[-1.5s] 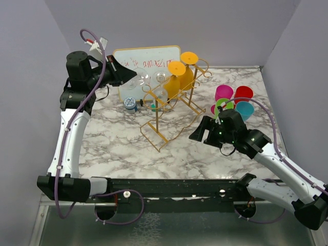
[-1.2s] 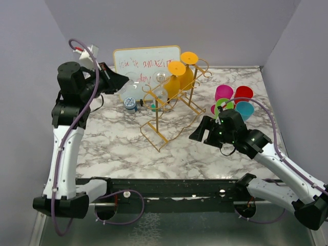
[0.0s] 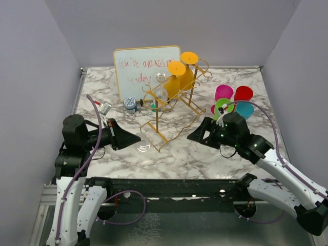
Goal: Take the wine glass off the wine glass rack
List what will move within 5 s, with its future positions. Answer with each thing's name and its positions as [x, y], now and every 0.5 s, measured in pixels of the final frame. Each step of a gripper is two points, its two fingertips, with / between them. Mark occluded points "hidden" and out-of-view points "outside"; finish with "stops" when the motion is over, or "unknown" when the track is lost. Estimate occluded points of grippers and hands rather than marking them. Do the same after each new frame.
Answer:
clear wine glass: [142, 142] [153, 145] [164, 147] [175, 150] [178, 151] [181, 152] [184, 153] [187, 153] [187, 153] [188, 153] [189, 153]
robot's left gripper: [141, 137]/[141, 137] [144, 137]/[144, 137] [164, 144]/[164, 144] [172, 148]/[172, 148] [170, 151]/[170, 151] [169, 155]/[169, 155] [170, 160]/[170, 160] stops
robot's right gripper: [188, 137]/[200, 141] [182, 138]/[191, 142] [187, 134]/[193, 138] [196, 132]/[199, 134] [197, 133]/[198, 134] [198, 133]/[199, 132] [199, 134]/[199, 133] [200, 136]/[199, 135] [201, 136]/[199, 135] [205, 143]/[201, 140] [207, 143]/[202, 142]

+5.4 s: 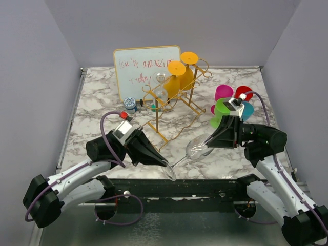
clear wine glass: [191, 153] [193, 154] [191, 153] [191, 153] [194, 154] [192, 150] [191, 146] [192, 140] [197, 137] [208, 133] [219, 130]
robot's left gripper: [168, 161]/[168, 161] [167, 163]/[167, 163] [167, 162]/[167, 162] [167, 162]/[167, 162] [168, 162]/[167, 163] [174, 152]/[166, 166] [171, 140]/[164, 160] [165, 130]/[167, 147] [158, 129]/[165, 143] [152, 126]/[162, 138] [148, 123]/[160, 135]
robot's right gripper: [206, 143]/[204, 143] [207, 144]/[206, 144] [208, 144]/[205, 143] [209, 144]/[205, 142] [209, 144]/[209, 144] [208, 142]/[208, 142] [205, 139]/[205, 139] [203, 134]/[203, 134] [204, 130]/[204, 130] [212, 128]/[212, 128] [220, 127]/[220, 127]

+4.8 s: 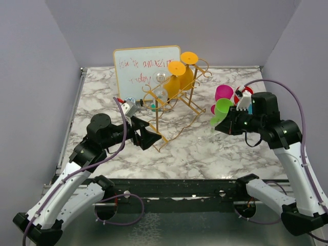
clear wine glass: [215, 131] [226, 129] [226, 130] [223, 130] stops
robot's left gripper: [150, 124]/[161, 135] [147, 123]/[159, 135] [146, 124]/[158, 136] [147, 125]/[159, 136] [146, 125]/[158, 136] [146, 125]/[158, 136] [146, 125]/[158, 137] [145, 124]/[157, 136] [143, 119]/[156, 132] [145, 78]/[163, 87] [136, 63]/[153, 66]
robot's right gripper: [217, 128]/[218, 128] [227, 126]/[227, 126] [225, 126]/[226, 126] [222, 124]/[222, 124] [220, 123]/[223, 123] [219, 123]/[223, 123] [217, 122]/[224, 122] [216, 120]/[226, 120] [216, 113]/[229, 113] [212, 114]/[223, 114] [210, 121]/[220, 121]

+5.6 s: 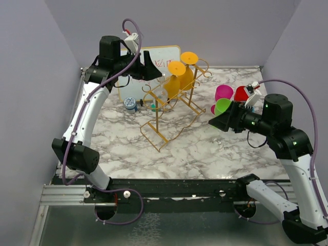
clear wine glass: [160, 88] [160, 88] [160, 87] [157, 85] [154, 82] [153, 78] [152, 74] [138, 71] [125, 74] [129, 100] [135, 123]
robot's left gripper: [151, 72]/[161, 73] [154, 73]/[160, 74] [157, 74]/[159, 74] [157, 72]/[158, 72] [155, 69]/[156, 69] [155, 67]/[155, 67] [154, 62]/[155, 62] [146, 56]/[146, 56] [126, 63]/[126, 63] [121, 92]/[121, 92] [135, 117]/[135, 117]
robot's right gripper: [210, 121]/[220, 121] [210, 122]/[220, 122] [210, 122]/[220, 122] [211, 121]/[221, 122] [211, 122]/[222, 123] [212, 122]/[223, 123] [213, 123]/[224, 125] [212, 125]/[223, 127] [211, 125]/[222, 127] [210, 122]/[220, 122] [209, 122]/[217, 123]

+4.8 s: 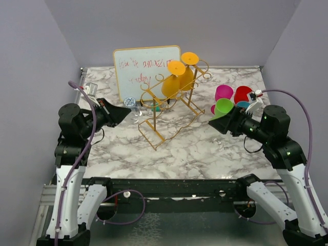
clear wine glass: [131, 115] [140, 135] [158, 146] [178, 147] [181, 143] [183, 139] [183, 139] [183, 138] [182, 139] [181, 151] [180, 154]
robot's left gripper: [130, 108]/[130, 108] [141, 130]/[141, 130] [164, 144]/[164, 144] [179, 141]/[179, 141] [182, 135]/[183, 135] [184, 132]/[184, 132] [184, 132]/[184, 132] [181, 137]/[183, 139] [183, 142]/[183, 142] [174, 161]/[174, 162] [170, 167]/[170, 167]
robot's right gripper: [210, 121]/[219, 122] [202, 125]/[208, 126] [199, 127]/[205, 129] [197, 135]/[201, 136] [191, 142]/[193, 142] [191, 139]/[191, 139] [190, 139]/[190, 139] [190, 139]/[190, 139] [191, 138]/[193, 137] [190, 132]/[198, 132] [189, 142]/[189, 139]

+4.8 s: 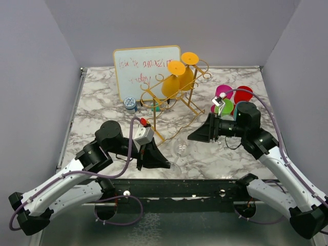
clear wine glass: [179, 154] [183, 155] [183, 155] [186, 157] [187, 155] [187, 147] [206, 143] [226, 142] [238, 137] [239, 132] [238, 130]
robot's left gripper: [171, 165]/[171, 165] [167, 170]/[167, 170] [164, 172]/[164, 172] [164, 175]/[164, 175] [167, 163]/[165, 173] [159, 145]/[165, 164] [161, 133]/[170, 151] [159, 131]/[169, 148] [156, 129]/[167, 146] [156, 130]/[167, 146] [153, 128]/[165, 144]
robot's right gripper: [188, 137]/[192, 136] [191, 143]/[190, 141] [195, 144]/[193, 142] [198, 147]/[198, 147] [198, 145]/[198, 145] [194, 137]/[194, 137] [210, 134]/[211, 134] [228, 136]/[229, 136] [237, 133]/[238, 133] [241, 126]/[242, 126] [239, 123]/[240, 123]

